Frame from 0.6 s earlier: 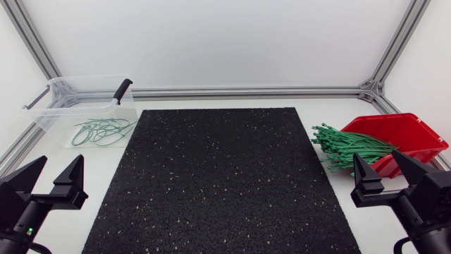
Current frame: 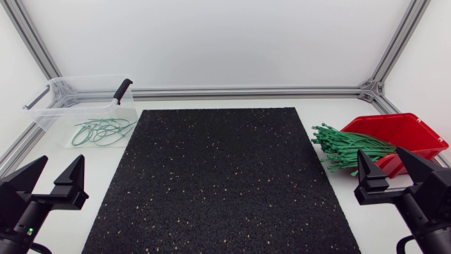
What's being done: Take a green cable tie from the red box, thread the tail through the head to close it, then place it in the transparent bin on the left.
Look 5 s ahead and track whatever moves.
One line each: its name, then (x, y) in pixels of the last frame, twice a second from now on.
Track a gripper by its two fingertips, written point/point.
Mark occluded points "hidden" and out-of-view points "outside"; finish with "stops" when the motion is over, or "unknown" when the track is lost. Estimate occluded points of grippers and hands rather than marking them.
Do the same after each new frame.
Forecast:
robot's right gripper: (355, 151)/(398, 148) (384, 99)/(433, 97) (366, 88)/(403, 80) (367, 133)/(381, 108) (387, 180)/(372, 147) (382, 186)/(367, 159) (367, 185)/(358, 167) (361, 183)/(355, 170) (359, 176)/(356, 170) (355, 164)/(355, 163) (349, 99)/(349, 99)

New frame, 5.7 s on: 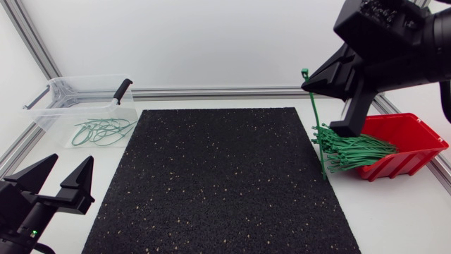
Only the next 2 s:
green cable tie: (317, 124) (284, 159) (251, 188) (245, 181) (237, 186)
robot's left gripper: (59, 155)/(96, 158) (61, 125)/(93, 126) (133, 127)/(150, 132) (197, 143)/(208, 156) (226, 145)/(239, 154)
robot's right gripper: (300, 88)/(300, 88) (250, 129)/(250, 129) (230, 139)/(230, 139) (236, 127)/(236, 127) (229, 132)/(229, 132)

